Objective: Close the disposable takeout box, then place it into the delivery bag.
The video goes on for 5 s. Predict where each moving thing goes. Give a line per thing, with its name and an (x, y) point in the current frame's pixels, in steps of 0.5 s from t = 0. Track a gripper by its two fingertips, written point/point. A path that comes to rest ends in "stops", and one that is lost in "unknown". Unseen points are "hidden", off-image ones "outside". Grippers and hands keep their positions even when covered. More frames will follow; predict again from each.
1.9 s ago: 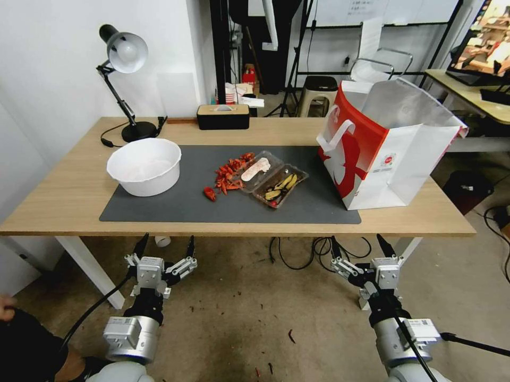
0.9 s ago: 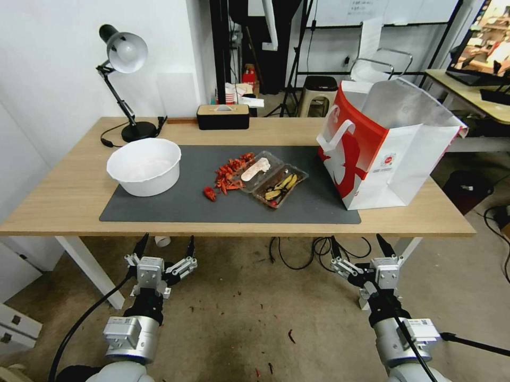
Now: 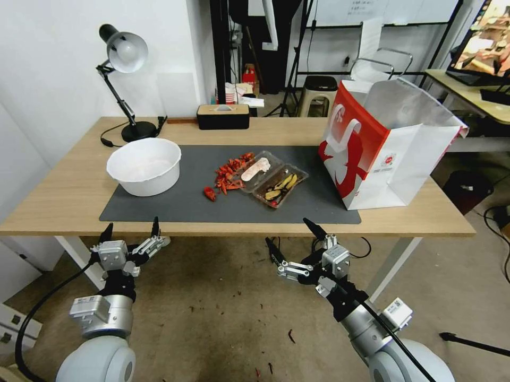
robot's left gripper: (114, 222)/(156, 217) (111, 223)/(154, 217) (120, 216)/(162, 212) (150, 199)/(187, 195) (166, 173)/(201, 170) (163, 178)/(197, 174) (164, 181)/(199, 178) (166, 186)/(201, 184) (162, 192)/(197, 190) stops
robot's right gripper: (305, 218)/(268, 238) (323, 215)/(286, 233) (324, 215)/(288, 232) (329, 212)/(293, 230) (331, 209)/(297, 225) (336, 196)/(308, 203) (340, 173)/(321, 171) (316, 177)/(297, 174) (266, 195)/(244, 192) (263, 201)/(240, 197) (268, 203)/(245, 198)

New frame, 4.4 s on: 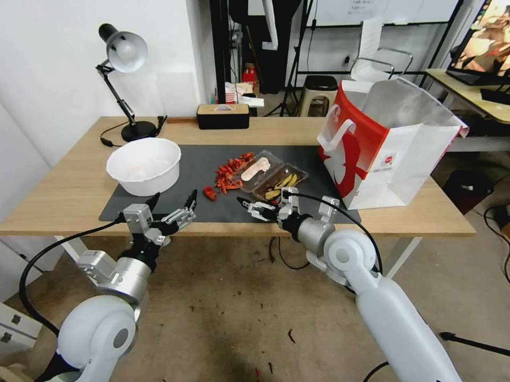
clear plastic takeout box: (270, 179) (271, 178) (272, 177) (274, 177) (276, 177) (280, 178) (285, 178) stops
robot's left gripper: (160, 193)/(195, 190) (163, 194)/(197, 192) (163, 192)/(197, 190) (166, 192)/(200, 190) (169, 193)/(203, 191) (169, 196)/(203, 194) (169, 197)/(204, 195) (169, 194)/(204, 193) (183, 180)/(218, 179) (230, 193)/(262, 196) (247, 178)/(276, 186)
robot's right gripper: (263, 200)/(239, 196) (267, 203)/(244, 198) (273, 201)/(250, 196) (284, 202)/(261, 197) (297, 201)/(275, 195) (307, 198)/(284, 191) (318, 195)/(296, 188) (313, 210)/(290, 205) (318, 185)/(296, 192) (356, 177)/(328, 190) (373, 180)/(342, 188)

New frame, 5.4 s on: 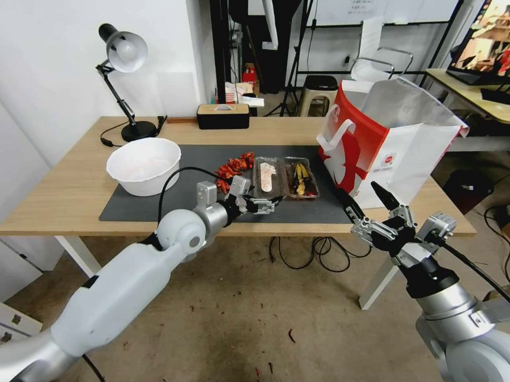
clear plastic takeout box: (285, 178) (285, 178) (287, 178) (290, 175) (294, 174) (299, 175) (302, 175) stops
robot's left gripper: (255, 187)/(282, 196) (246, 190)/(272, 197) (254, 192)/(279, 199) (271, 185)/(296, 194) (281, 172)/(308, 182) (301, 170)/(330, 182) (286, 141)/(311, 161) (304, 148)/(314, 161) (308, 167)/(309, 167) (298, 170)/(298, 171) (297, 175)/(297, 175)
robot's right gripper: (374, 181)/(343, 188) (371, 182)/(341, 187) (373, 181)/(343, 185) (387, 179)/(358, 182) (392, 178)/(362, 181) (397, 179)/(367, 180) (380, 180)/(354, 177) (360, 199)/(338, 189) (350, 191)/(327, 181) (351, 191)/(329, 178) (345, 195)/(325, 179)

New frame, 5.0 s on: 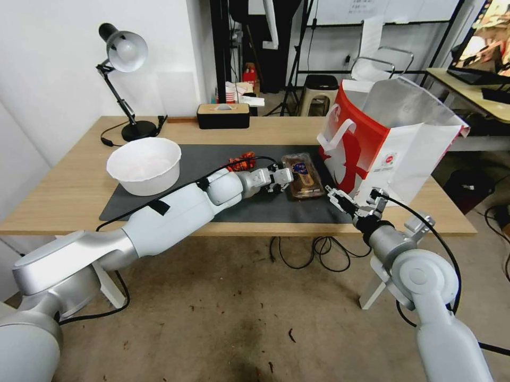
clear plastic takeout box: (303, 175) (302, 176) (301, 176) (301, 176) (300, 177) (299, 177) (298, 176) (298, 176) (296, 176) (290, 175) (284, 174)
robot's left gripper: (297, 175)/(297, 175) (303, 177)/(303, 177) (302, 179)/(302, 179) (301, 180)/(301, 181) (302, 183)/(302, 183) (300, 183)/(300, 183) (299, 183)/(299, 183) (300, 175)/(300, 175) (291, 148)/(297, 157) (221, 127)/(245, 145) (167, 148)/(199, 161)
robot's right gripper: (345, 195)/(325, 179) (340, 196)/(321, 179) (338, 192)/(319, 174) (327, 194)/(308, 178) (326, 197)/(307, 181) (319, 193)/(306, 181) (315, 190)/(309, 185) (312, 188)/(311, 188) (311, 187)/(310, 187) (308, 185)/(307, 184) (300, 184)/(299, 184)

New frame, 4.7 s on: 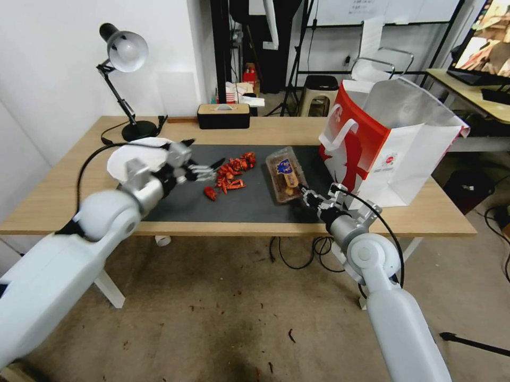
clear plastic takeout box: (286, 174) (283, 174) (281, 161) (285, 129) (359, 53) (418, 56) hidden hidden hidden hidden hidden
robot's left gripper: (194, 140)/(223, 159) (156, 171)/(189, 178) (146, 198)/(178, 198) (148, 202)/(180, 202) (149, 202)/(181, 202) (149, 202)/(181, 202) (152, 206)/(184, 206) (152, 205)/(184, 206) (149, 205)/(182, 205) stops
robot's right gripper: (303, 184)/(302, 184) (300, 184)/(300, 183) (299, 177)/(298, 176) (313, 144)/(312, 143) (392, 69)/(392, 68) (444, 66)/(444, 66) (423, 100)/(420, 98) (430, 95)/(413, 82) (427, 82)/(395, 84) (381, 169)/(342, 179) (338, 202)/(301, 212)

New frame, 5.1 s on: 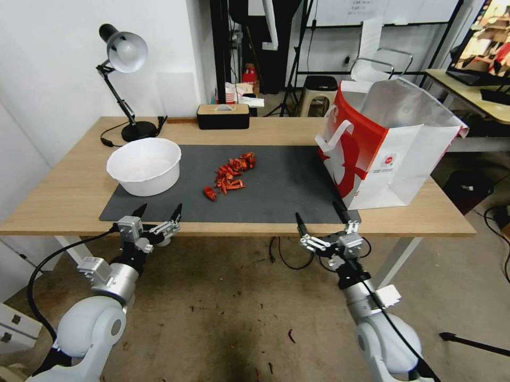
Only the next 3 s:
robot's right gripper: (332, 203)/(296, 214) (328, 202)/(292, 211) (328, 201)/(292, 209) (325, 200)/(291, 207) stops

